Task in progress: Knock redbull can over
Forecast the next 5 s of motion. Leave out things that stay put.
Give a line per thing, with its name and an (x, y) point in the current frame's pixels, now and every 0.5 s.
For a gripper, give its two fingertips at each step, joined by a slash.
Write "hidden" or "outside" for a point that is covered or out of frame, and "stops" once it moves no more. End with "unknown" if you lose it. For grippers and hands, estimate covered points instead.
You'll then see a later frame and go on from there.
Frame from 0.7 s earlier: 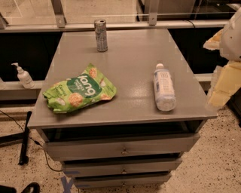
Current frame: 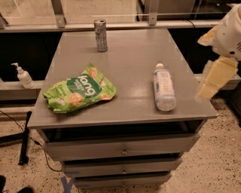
silver and blue Red Bull can: (101, 35) (101, 35) (101, 35) (101, 35) (101, 35) (101, 35) (101, 35) (101, 35) (101, 35) (104, 34) (113, 31)
robot gripper with yellow fingers: (198, 99)/(198, 41) (169, 74)/(173, 29) (139, 49)/(148, 16) (132, 47)/(142, 17) (125, 44)/(135, 18) (119, 42)/(130, 18) (104, 40)/(116, 19) (93, 39)/(104, 20) (92, 36)/(98, 24) (96, 33)/(99, 26) (105, 31)/(107, 24)

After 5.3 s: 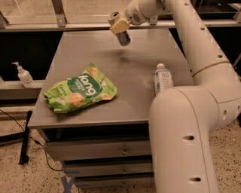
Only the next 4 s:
silver and blue Red Bull can: (119, 29) (130, 39) (139, 48) (139, 49) (136, 48) (131, 52) (119, 60) stops
robot gripper with yellow fingers: (111, 31)/(113, 23) (122, 42)/(122, 33) (133, 54)/(133, 43) (133, 54)/(132, 44) (129, 53)/(129, 43) (128, 57)/(127, 42) (129, 63)/(126, 34) (133, 61)/(131, 31) (146, 54)/(148, 23)

